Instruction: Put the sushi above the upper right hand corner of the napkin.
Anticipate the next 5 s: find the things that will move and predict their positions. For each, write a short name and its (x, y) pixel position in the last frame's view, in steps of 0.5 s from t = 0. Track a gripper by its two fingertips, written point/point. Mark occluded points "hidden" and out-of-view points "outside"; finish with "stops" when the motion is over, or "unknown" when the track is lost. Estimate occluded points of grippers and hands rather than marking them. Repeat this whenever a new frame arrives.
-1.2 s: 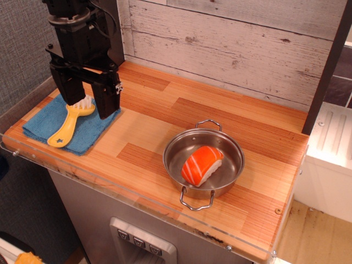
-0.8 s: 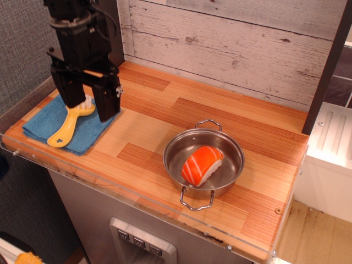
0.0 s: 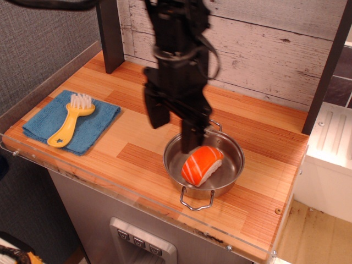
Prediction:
salmon sushi: (202, 166) (202, 166) (202, 166) (198, 153) (159, 83) (135, 78) (134, 82) (136, 85) stops
black gripper: (161, 125)/(190, 150) (175, 145)/(206, 170) (184, 160)/(216, 184) (184, 152)/(209, 169) (147, 83)/(170, 96) (123, 79)/(144, 89) (121, 83)/(141, 92) (121, 85)/(145, 95) (110, 68)/(142, 79) (116, 93)/(150, 106) (120, 109)/(154, 123)

